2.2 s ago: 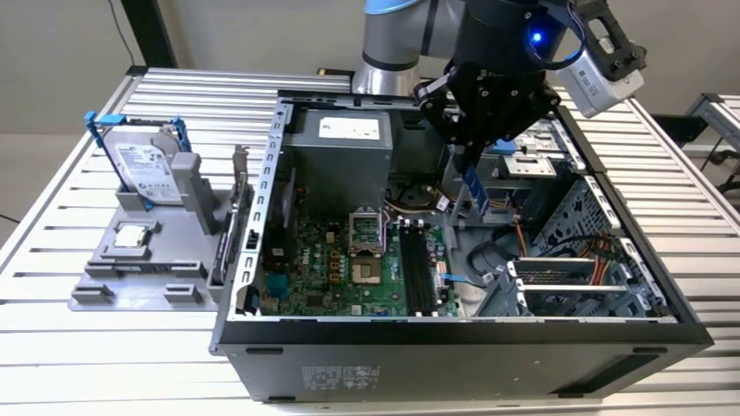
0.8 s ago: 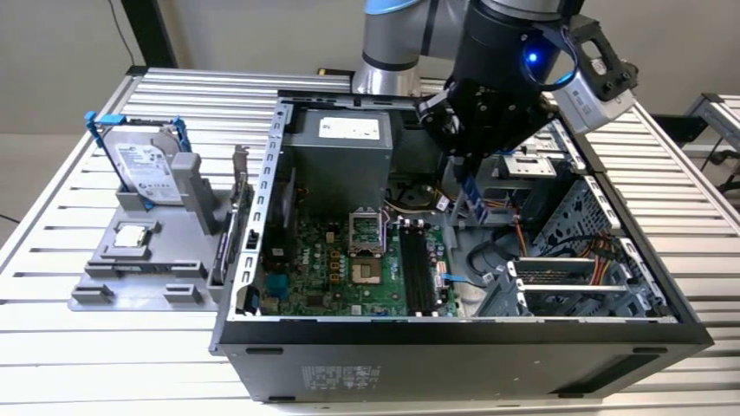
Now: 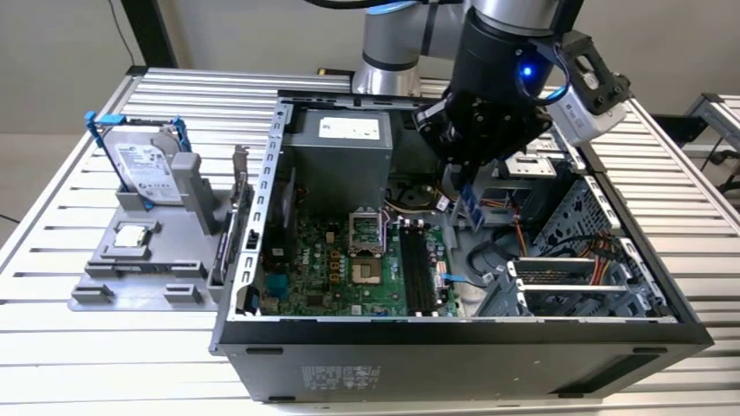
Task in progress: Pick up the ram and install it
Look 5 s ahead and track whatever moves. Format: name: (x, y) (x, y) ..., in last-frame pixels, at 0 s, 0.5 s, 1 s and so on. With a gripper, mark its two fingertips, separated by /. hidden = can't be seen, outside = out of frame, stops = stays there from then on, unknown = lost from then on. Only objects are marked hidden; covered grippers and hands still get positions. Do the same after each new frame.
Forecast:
blue RAM stick: (469, 201) (468, 205) (466, 207) (464, 210) (462, 213) (460, 215) (459, 217) (458, 218) (457, 219) (455, 223) (453, 226)
gripper: (461, 183)/(461, 183) (459, 187)/(459, 187) (458, 192)/(458, 192) (457, 196)/(457, 196) (456, 198)/(456, 198) (455, 201)/(455, 201) (453, 204)/(453, 204) (453, 207)/(453, 207) (453, 207)/(453, 207) (451, 209)/(451, 209) (449, 214)/(449, 214)

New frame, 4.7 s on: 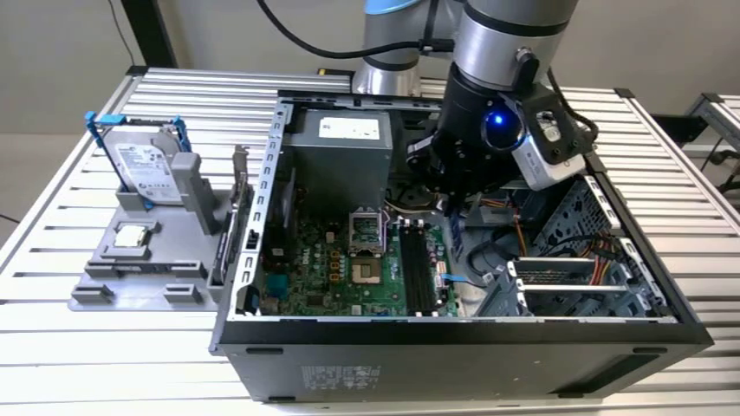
blue RAM stick: (454, 224) (452, 228) (450, 231) (448, 234) (447, 238) (445, 242) (443, 245) (441, 249) (439, 252) stops
gripper: (450, 211)/(450, 211) (448, 216)/(448, 216) (447, 219)/(447, 219) (446, 220)/(446, 220) (445, 225)/(445, 225) (443, 229)/(443, 229) (441, 234)/(441, 234) (440, 238)/(440, 238) (438, 242)/(438, 242) (437, 246)/(437, 246) (436, 249)/(436, 249)

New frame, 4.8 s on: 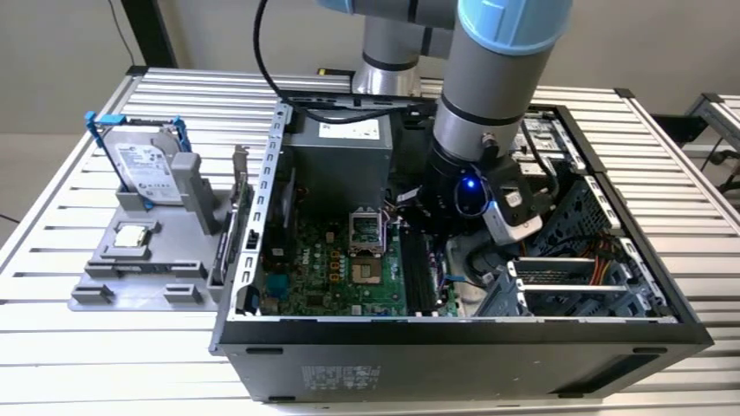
gripper: (436, 247)/(436, 247) (435, 251)/(435, 251) (435, 253)/(435, 253) (434, 256)/(434, 256) (433, 257)/(433, 257) (431, 258)/(431, 258) stops

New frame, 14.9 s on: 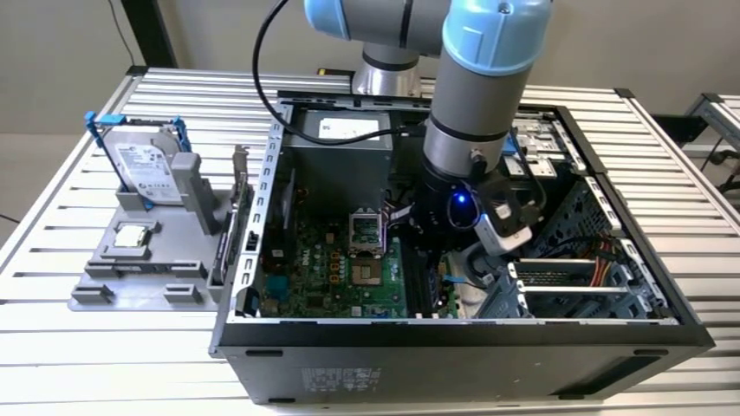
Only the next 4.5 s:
gripper: (430, 265)/(430, 265) (430, 265)/(430, 265) (430, 266)/(430, 266) (429, 267)/(429, 267) (429, 267)/(429, 267) (462, 261)/(399, 261) (463, 259)/(400, 259) (467, 251)/(402, 251) (470, 245)/(404, 244) (435, 251)/(435, 251)

